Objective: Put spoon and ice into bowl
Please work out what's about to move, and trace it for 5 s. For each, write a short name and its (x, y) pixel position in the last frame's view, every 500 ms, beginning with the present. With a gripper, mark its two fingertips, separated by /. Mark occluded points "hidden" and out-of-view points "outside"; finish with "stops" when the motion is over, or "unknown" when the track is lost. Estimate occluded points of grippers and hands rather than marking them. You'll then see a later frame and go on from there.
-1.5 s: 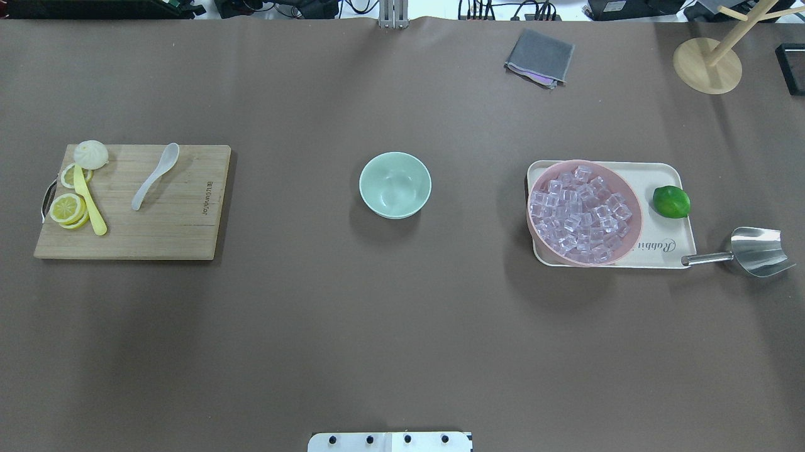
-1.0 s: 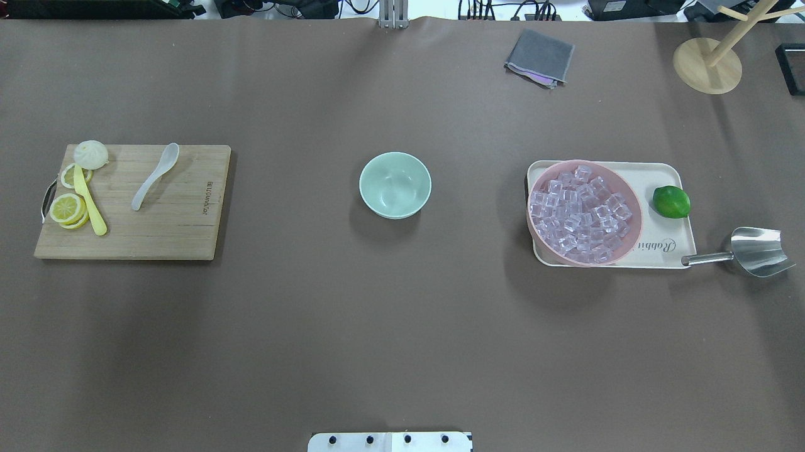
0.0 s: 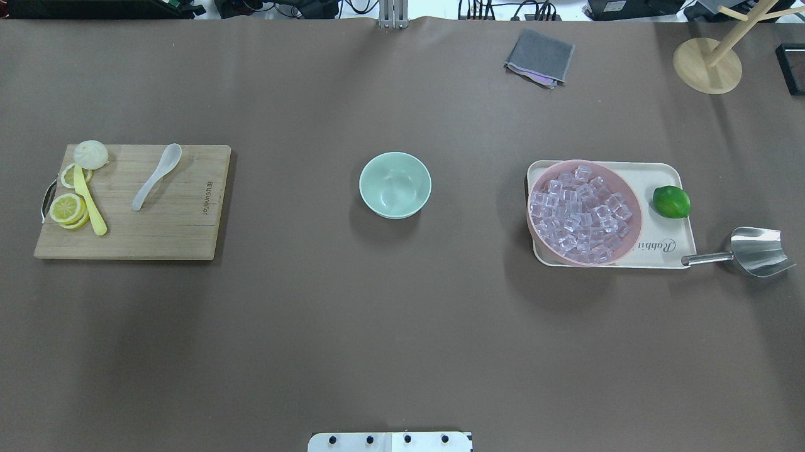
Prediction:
robot's left gripper: outside outside outside outside outside/(40, 94) (107, 83)/(148, 105) (113, 135)/(148, 159) (110, 163)/(143, 186) (123, 177)/(155, 197) (140, 181)/(158, 192) (146, 182)/(162, 191)
robot's right gripper: outside outside outside outside outside outside (791, 143)/outside (746, 139)/(792, 134) (711, 134)/(758, 130) (692, 129)/(739, 125) (689, 130)/(736, 126)

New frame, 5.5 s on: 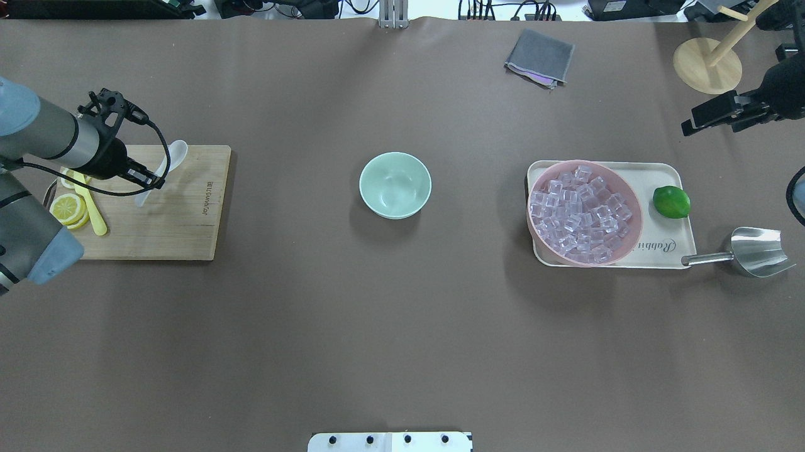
white ceramic spoon: (163, 171) (203, 129) (252, 133) (282, 136) (300, 139) (303, 141) (305, 142) (305, 143) (326, 161) (359, 188) (382, 194)
clear ice cube: (567, 222) (567, 222) (567, 222) (567, 222) (567, 222) (567, 222) (567, 221) (565, 215) (567, 183) (554, 163) (542, 159)
robot's left gripper: (156, 174)/(162, 177) (191, 138)/(198, 139) (267, 148)/(274, 149) (290, 148)/(297, 150) (297, 153)/(304, 155) (298, 154)/(305, 156) (299, 155)/(306, 157) (299, 155)/(307, 157) (314, 169)/(322, 171) (359, 204)/(367, 206) (375, 205)/(383, 207)
robot's right gripper: (685, 131)/(732, 127) (651, 148)/(698, 145) (592, 172)/(639, 169) (562, 200)/(603, 198) (557, 211)/(598, 208) (559, 215)/(589, 213) (564, 214)/(580, 213) (562, 197)/(576, 196) (562, 171)/(576, 171) (544, 150)/(558, 151) (535, 148)/(549, 149)

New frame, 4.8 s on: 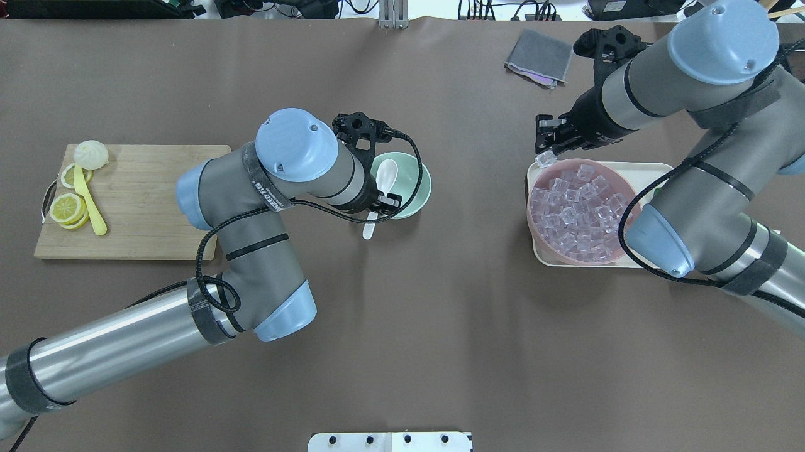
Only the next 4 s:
clear ice cube: (545, 158) (538, 159) (510, 160) (480, 162) (412, 172) (409, 183) (406, 194) stops
robot's left gripper: (374, 208)/(381, 209) (380, 197)/(388, 199) (356, 169)/(393, 178) (236, 103)/(279, 121) (140, 62)/(182, 85) (132, 62)/(173, 84) (101, 36)/(145, 58) (46, 49)/(92, 69) outside
robot's right gripper: (539, 148)/(553, 149) (529, 150)/(543, 151) (512, 149)/(526, 150) (448, 152)/(462, 154) (400, 160)/(413, 162) (395, 148)/(435, 154) (524, 109)/(576, 115) (735, 112)/(788, 109) outside

